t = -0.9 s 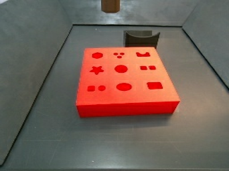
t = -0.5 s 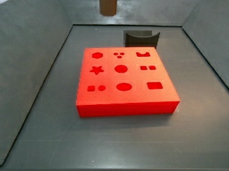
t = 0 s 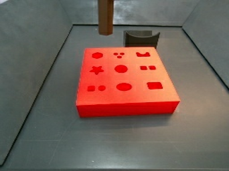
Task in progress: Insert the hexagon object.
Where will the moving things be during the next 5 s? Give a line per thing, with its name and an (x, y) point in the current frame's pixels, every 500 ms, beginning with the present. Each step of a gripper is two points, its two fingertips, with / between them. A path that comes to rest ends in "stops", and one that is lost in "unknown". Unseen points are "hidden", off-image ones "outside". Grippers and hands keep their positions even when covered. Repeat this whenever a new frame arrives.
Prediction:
brown hexagonal peg: (106, 14) (103, 20) (100, 27) (99, 31) (98, 35) (97, 38) (96, 40) (94, 41) (94, 42) (94, 48) (100, 53)
gripper: outside (107, 9)/(94, 6) (103, 21)/(91, 20) (104, 27)/(92, 25) (103, 31)/(92, 29) (102, 35)/(91, 32) (101, 36)/(90, 34) (100, 37)/(88, 34) (99, 39)/(88, 37) (99, 46)/(89, 43) (105, 52)/(95, 49)

